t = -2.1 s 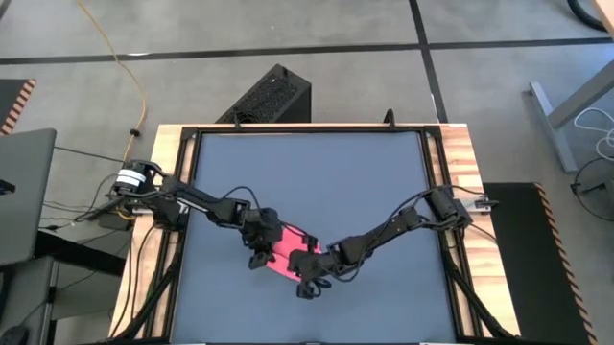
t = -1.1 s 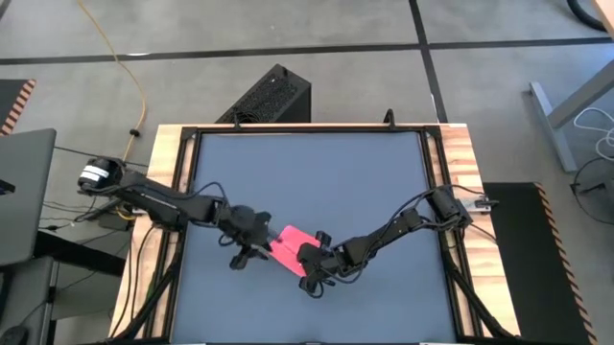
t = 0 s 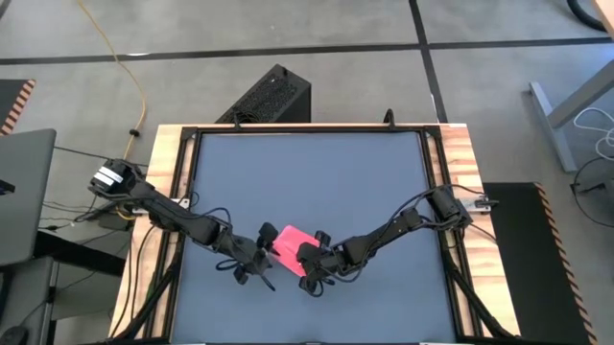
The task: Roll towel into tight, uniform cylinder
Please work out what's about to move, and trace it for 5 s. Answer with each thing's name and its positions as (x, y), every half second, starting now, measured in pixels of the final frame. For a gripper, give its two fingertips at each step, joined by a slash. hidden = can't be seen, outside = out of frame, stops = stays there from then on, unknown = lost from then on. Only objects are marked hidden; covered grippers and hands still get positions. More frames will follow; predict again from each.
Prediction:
pink towel: (295, 252) (295, 252) (295, 252) (295, 252) (294, 253) (291, 253) (289, 253) (287, 253) stops
robot's left gripper: (281, 255)/(275, 265) (279, 249)/(271, 262) (284, 248)/(278, 259) (280, 253)/(280, 253) (277, 257)/(277, 257) (271, 254)/(271, 254) (269, 254)/(269, 254) (267, 257)/(266, 259) (258, 255)/(255, 262) (266, 254)/(261, 262) (272, 258)/(268, 267)
robot's right gripper: (299, 263)/(299, 262) (299, 263)/(299, 262) (300, 263)/(300, 262) (299, 265)/(300, 262) (303, 267)/(305, 257) (296, 275)/(297, 265) (295, 275)/(296, 260) (295, 268)/(296, 264) (294, 271)/(294, 270) stops

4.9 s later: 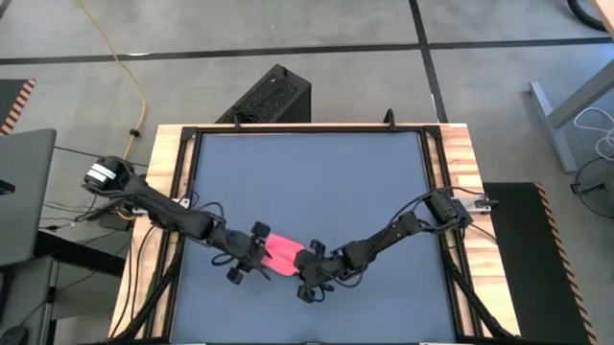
robot's left gripper: (273, 258)/(268, 266) (275, 248)/(272, 255) (265, 261)/(265, 261) (257, 265)/(256, 266) (256, 252)/(255, 258) (249, 238)/(248, 245) (276, 249)/(276, 251) (279, 257)/(279, 257) stops
robot's right gripper: (293, 275)/(293, 274) (293, 275)/(293, 274) (293, 276)/(293, 275) (292, 272)/(292, 271) (295, 266)/(296, 264) (295, 264)/(296, 263) (293, 264)/(294, 263) (292, 264)/(294, 261) (299, 263)/(304, 255) (295, 282)/(294, 269) (293, 271)/(291, 260)

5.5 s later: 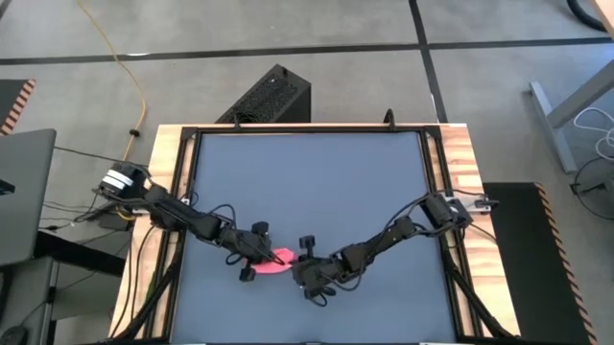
pink towel: (271, 261) (266, 261) (265, 264) (266, 264) (266, 264) (265, 264) (261, 265) (261, 265) (256, 264) (259, 265) (252, 262)
robot's left gripper: (271, 261)/(271, 261) (266, 253)/(266, 253) (266, 261)/(266, 261) (258, 260)/(256, 267) (252, 263)/(251, 268) (253, 261)/(253, 267) (253, 264)/(254, 268) (253, 253)/(253, 258) (247, 265)/(247, 270) (253, 256)/(253, 261) (270, 259)/(270, 261)
robot's right gripper: (291, 265)/(291, 263) (289, 271)/(289, 270) (288, 272)/(288, 271) (288, 273)/(288, 272) (290, 269)/(290, 268) (294, 276)/(294, 264) (277, 275)/(277, 267) (283, 270)/(283, 265) (274, 241)/(274, 238) (281, 237)/(281, 234) (290, 248)/(290, 244)

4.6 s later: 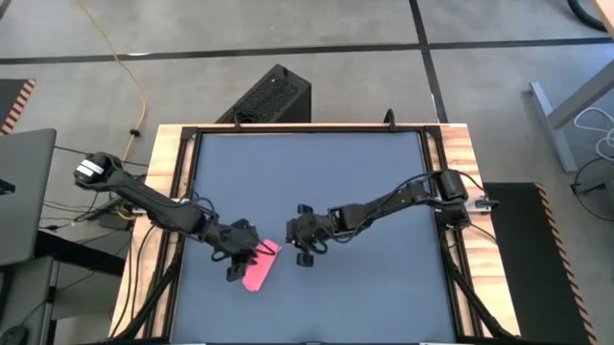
pink towel: (260, 265) (250, 261) (240, 257) (226, 260) stops
robot's left gripper: (258, 257)/(258, 263) (267, 257)/(267, 258) (253, 252)/(253, 252) (230, 253)/(230, 253) (238, 247)/(238, 247) (228, 234)/(228, 234) (231, 231)/(231, 231) (255, 219)/(255, 219) (239, 206)/(239, 206) stops
robot's right gripper: (284, 242)/(285, 238) (290, 248)/(290, 244) (290, 249)/(290, 245) (290, 249)/(290, 245) (290, 249)/(290, 246) (290, 251)/(290, 248) (289, 250)/(289, 247) (299, 220)/(299, 219) (337, 195)/(337, 195) (358, 194)/(358, 193) (361, 193)/(361, 192)

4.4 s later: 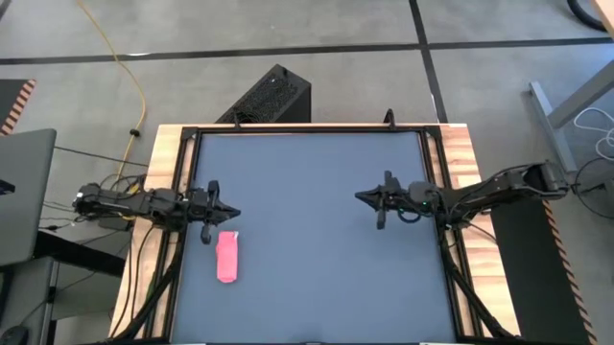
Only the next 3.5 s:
robot's right gripper: (354, 194)/(354, 194) (360, 195)/(360, 194) (360, 197)/(361, 196) (364, 204)/(364, 202) stops

